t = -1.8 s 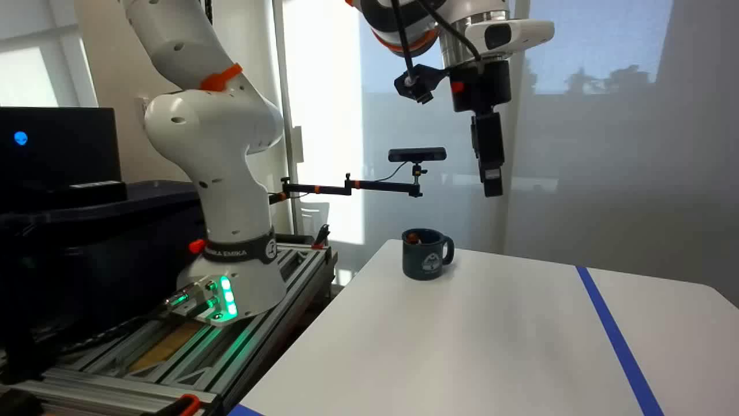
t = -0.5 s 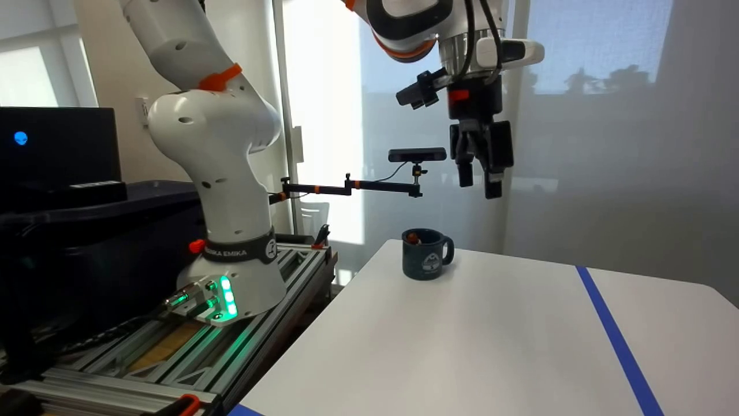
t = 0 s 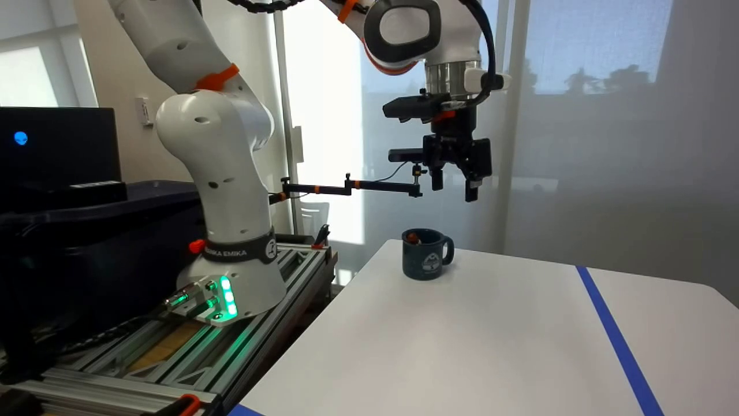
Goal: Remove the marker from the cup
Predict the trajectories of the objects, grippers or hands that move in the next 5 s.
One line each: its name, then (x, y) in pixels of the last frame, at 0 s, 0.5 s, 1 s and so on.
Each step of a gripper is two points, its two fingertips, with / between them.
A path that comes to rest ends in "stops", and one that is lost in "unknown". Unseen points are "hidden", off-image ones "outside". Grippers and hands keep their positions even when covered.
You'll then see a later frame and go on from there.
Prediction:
gripper: (471, 201)/(439, 191) (470, 204)/(436, 194) (478, 198)/(436, 191) (455, 200)/(416, 193) (440, 208)/(405, 200) (442, 221)/(408, 212) (438, 233)/(415, 226) (438, 239)/(416, 231) (439, 240)/(419, 233) (432, 237)/(412, 229) (421, 235)/(401, 226)

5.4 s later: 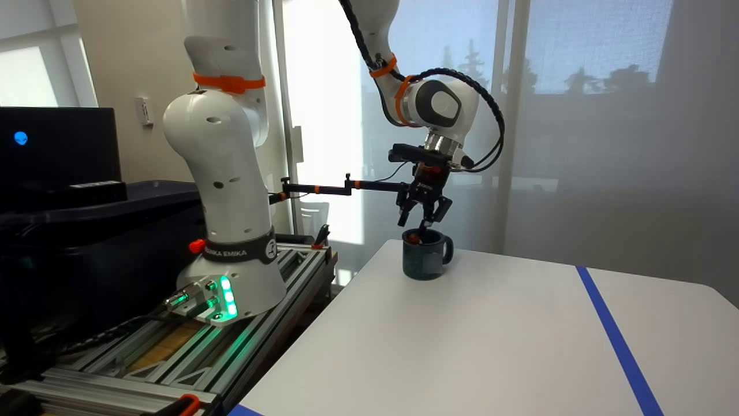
red-capped marker: (423, 253) (423, 253) (423, 253) (423, 252) (421, 244) (408, 219) (401, 212) (409, 229) (434, 255) (446, 277) (444, 287)
gripper: (420, 235)/(402, 226) (422, 239)/(403, 230) (416, 239)/(410, 236) (416, 238)/(410, 236) (414, 235)/(409, 232) (402, 204)/(397, 202) (384, 187)/(380, 186) (392, 215)/(389, 214) (421, 244)/(418, 242) (431, 271)/(426, 269) (427, 287)/(423, 284)

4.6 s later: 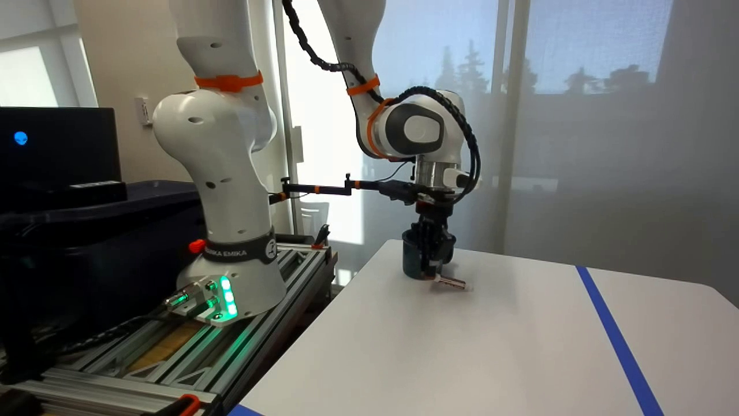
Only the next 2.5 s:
gripper: (430, 275)/(426, 273) (428, 287)/(422, 283) (438, 276)/(417, 262) (428, 243)/(412, 228) (415, 227)/(415, 207) (413, 226)/(416, 206)

